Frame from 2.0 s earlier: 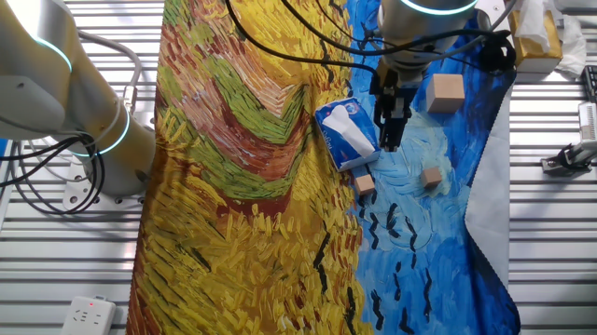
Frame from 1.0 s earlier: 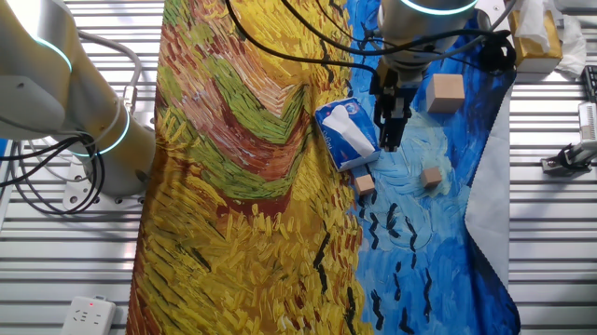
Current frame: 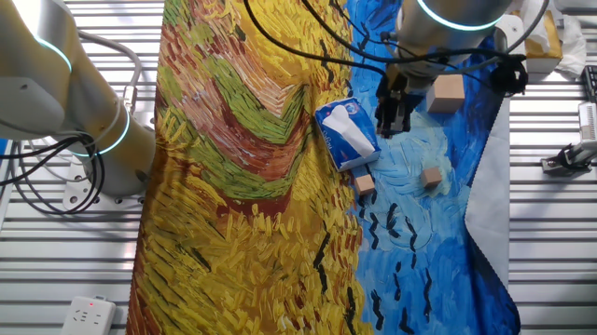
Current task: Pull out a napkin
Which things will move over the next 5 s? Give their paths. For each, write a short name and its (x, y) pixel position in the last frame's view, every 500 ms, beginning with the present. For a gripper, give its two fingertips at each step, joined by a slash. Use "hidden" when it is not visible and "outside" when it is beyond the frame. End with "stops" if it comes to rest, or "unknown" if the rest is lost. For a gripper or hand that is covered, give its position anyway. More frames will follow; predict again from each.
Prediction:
gripper: (380, 115)/(380, 134) (380, 124)/(380, 125) (380, 125)/(380, 125) (379, 127)/(379, 127) (382, 127)/(382, 127) (388, 126)/(388, 126) (392, 129)/(392, 129) (386, 123)/(386, 123) (372, 132)/(372, 132) stops

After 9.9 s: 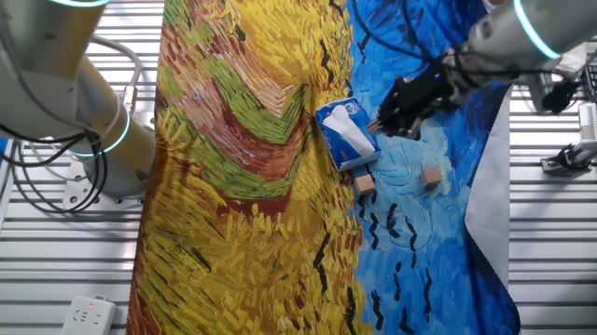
gripper: (371, 133)/(371, 133) (371, 132)/(371, 132) (372, 132)/(372, 132) (373, 133)/(373, 133) (371, 133)/(371, 133) (365, 132)/(365, 132) (366, 131)/(366, 131) (365, 131)/(365, 131) (365, 126)/(364, 136) stops

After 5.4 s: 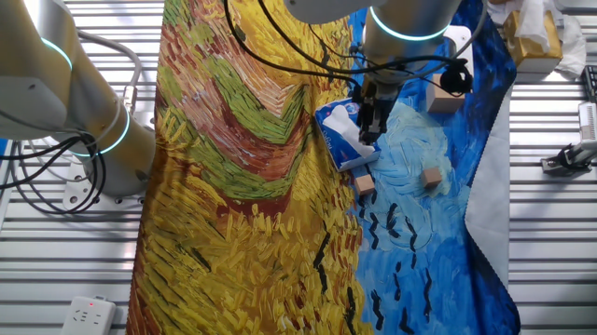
white napkin: (347, 129) (347, 129) (347, 129) (347, 129) (347, 130) (346, 131) (347, 131) (351, 130) (356, 130) (359, 128) (358, 123)
gripper: (365, 122)/(364, 140) (365, 122)/(365, 140) (365, 122)/(364, 140) (363, 126)/(363, 143) (362, 127)/(361, 144) (360, 136)/(360, 137) (361, 136)/(361, 136) (365, 130)/(365, 130) (367, 125)/(367, 125) (368, 119)/(368, 119) (363, 115)/(363, 115)

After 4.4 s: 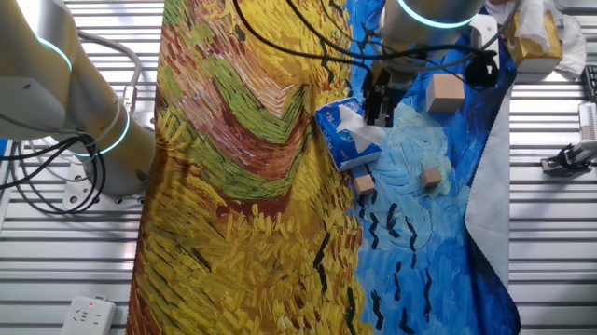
white napkin: (359, 128) (358, 124) (357, 120) (354, 115) (353, 111) (352, 106) (350, 102) (347, 98) (348, 96) (354, 96) (359, 99)
gripper: (367, 120)/(367, 120) (363, 116)/(363, 116) (363, 110)/(363, 110) (361, 104)/(361, 104) (358, 96)/(358, 96) (353, 84)/(353, 84) (352, 80)/(352, 80) (348, 74)/(348, 74) (350, 72)/(350, 72) (358, 72)/(358, 72) (378, 70)/(378, 70)

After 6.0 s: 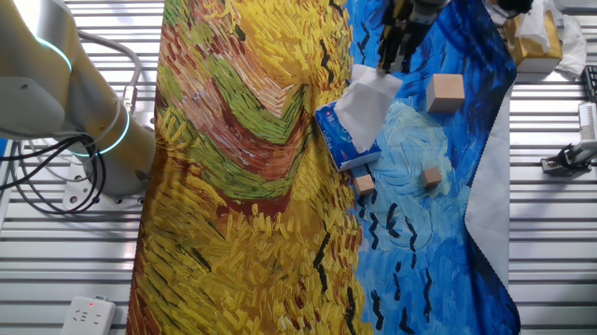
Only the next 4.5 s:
white napkin: (367, 105) (355, 102) (344, 100) (348, 87) (352, 75) stops
gripper: (379, 73)/(379, 73) (364, 78)/(364, 78) (348, 68)/(348, 68) (347, 57)/(347, 57) (354, 49)/(354, 49) (359, 43)/(359, 43) stops

